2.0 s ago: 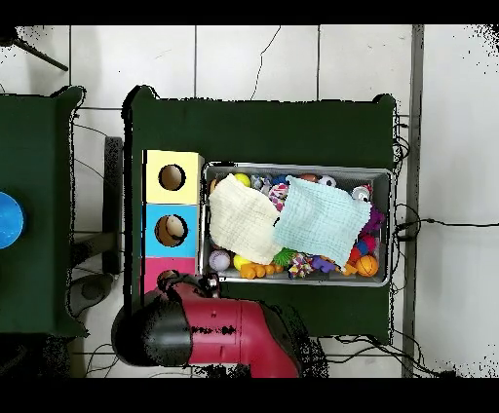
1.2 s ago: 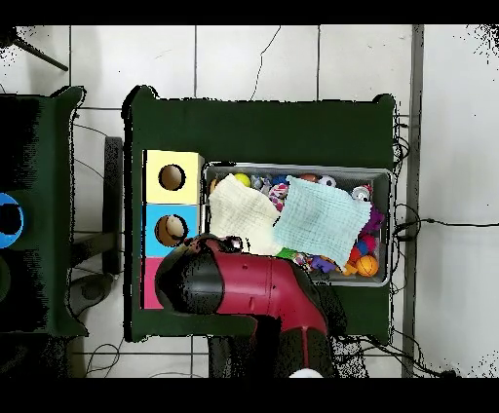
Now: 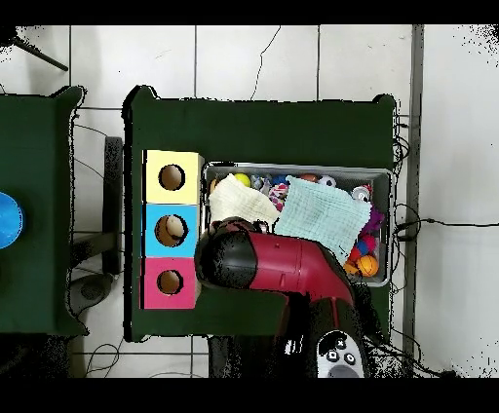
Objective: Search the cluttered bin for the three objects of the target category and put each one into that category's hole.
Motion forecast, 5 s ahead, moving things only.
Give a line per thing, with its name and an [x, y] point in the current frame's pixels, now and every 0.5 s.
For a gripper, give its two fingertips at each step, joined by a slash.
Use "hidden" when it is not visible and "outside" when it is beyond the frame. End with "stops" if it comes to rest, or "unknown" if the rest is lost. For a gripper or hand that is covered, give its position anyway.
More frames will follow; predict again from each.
gripper: [238, 223]/[255, 222] [242, 202]/[259, 201] [247, 183]/[265, 182] [254, 169]/[271, 168] [261, 159]/[278, 159] [256, 158]/[273, 158] [254, 158]/[270, 157] [264, 156]/[279, 156] [255, 168]/[270, 166] [240, 182]/[254, 179] [248, 179]/[262, 176]

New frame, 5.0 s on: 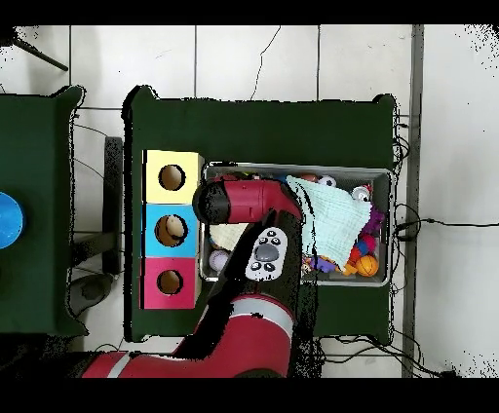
grey spotted plush toy: hidden hidden hidden [261, 185] [261, 185] hidden hidden hidden hidden hidden [248, 190]
gripper: [247, 179]/[261, 176] [255, 179]/[269, 176] [259, 180]/[273, 178] [255, 186]/[269, 183] [258, 186]/[271, 183] [258, 179]/[273, 179] [253, 175]/[267, 177] [234, 176]/[248, 178] [229, 178]/[241, 179] [229, 178]/[239, 178] [231, 179]/[237, 178]

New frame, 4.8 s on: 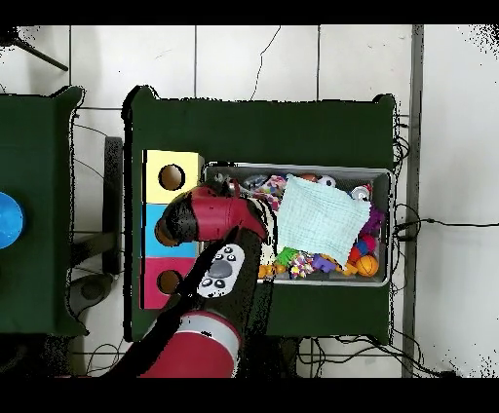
grey spotted plush toy: [248, 189] [248, 191] [247, 192] [246, 199] [240, 206] hidden hidden hidden hidden hidden [251, 210]
colourful polka-dot cloth: [270, 195] [269, 195] [268, 196] [265, 198] [259, 203] [250, 203] [241, 204] [235, 205] [228, 206] [234, 212] [218, 220]
three-hole sorting box: [172, 230] [172, 230] [172, 230] [172, 230] [172, 230] [172, 230] [171, 230] [168, 230] [161, 230] [164, 230] [168, 230]
gripper: [229, 179]/[236, 178] [233, 181]/[239, 180] [235, 183]/[240, 183] [235, 194]/[241, 194] [233, 208]/[239, 208] [214, 196]/[221, 196] [212, 193]/[217, 194] [202, 191]/[207, 193] [197, 192]/[203, 194] [199, 222]/[205, 221] [188, 229]/[195, 229]

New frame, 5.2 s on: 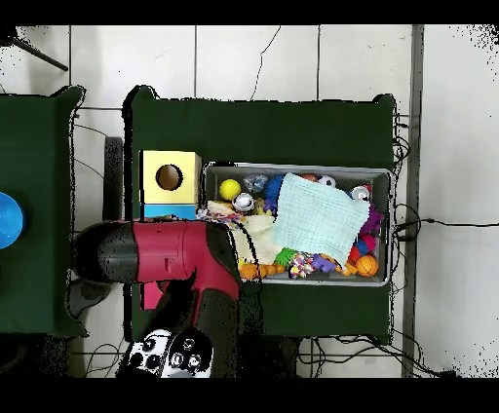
colourful polka-dot cloth: [207, 224] [204, 228] [249, 220] [266, 219] [264, 217] [267, 217] [272, 215] [276, 213] [278, 213] [279, 214] [283, 195]
gripper: [188, 229]/[195, 229] [203, 218]/[210, 219] [250, 207]/[258, 209] [266, 210]/[274, 213] [255, 206]/[263, 208] [252, 207]/[259, 209] [254, 213]/[261, 215] [259, 215]/[265, 216] [260, 214]/[267, 214] [262, 217]/[268, 218] [256, 216]/[272, 218]

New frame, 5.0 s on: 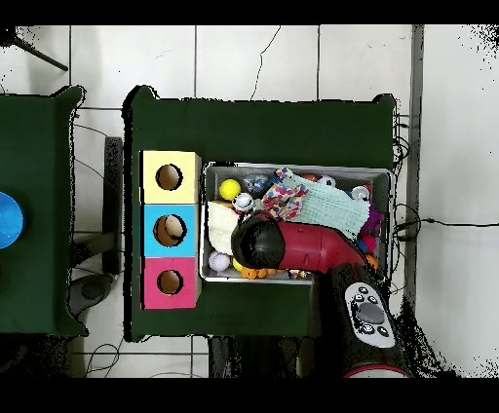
grey spotted plush toy: [251, 210] [251, 210] [250, 210] [247, 206] [243, 200] [235, 192] [217, 197] [191, 211] [177, 225] [174, 230] [175, 232]
yellow ball: [229, 189] [229, 189] [227, 188] [221, 182] stops
silver-topped drink can: [243, 203] [243, 203] [242, 199] [239, 189] stops
blue plastic cup: hidden hidden hidden hidden hidden hidden hidden hidden [5, 160] [11, 147] [17, 130]
gripper: [255, 216]/[270, 218] [248, 217]/[263, 218] [244, 223]/[250, 223] [250, 222]/[251, 222] [249, 216]/[250, 216] [238, 203]/[240, 203] [220, 204]/[222, 204] [195, 226]/[197, 226] [183, 237]/[185, 237] [179, 242]/[181, 242] [183, 246]/[185, 246]

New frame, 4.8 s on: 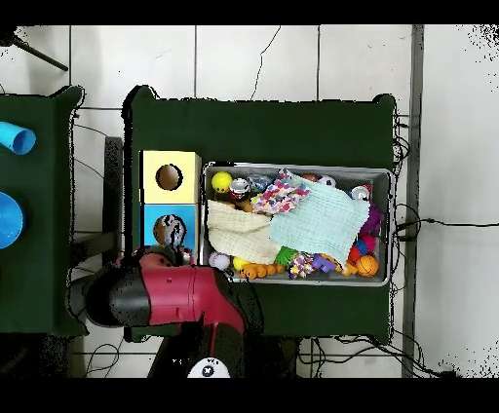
blue plastic cup: [16, 138] [20, 118] [21, 110] [22, 108] [21, 115] [20, 120] stops
gripper: [180, 243]/[181, 243] [184, 246]/[185, 247] [179, 246]/[180, 247] [174, 244]/[176, 244] [174, 240]/[176, 240] [169, 237]/[185, 239] [168, 233]/[184, 234] [168, 228]/[184, 230] [188, 219]/[205, 223] [206, 212]/[222, 217] [226, 210]/[242, 215]

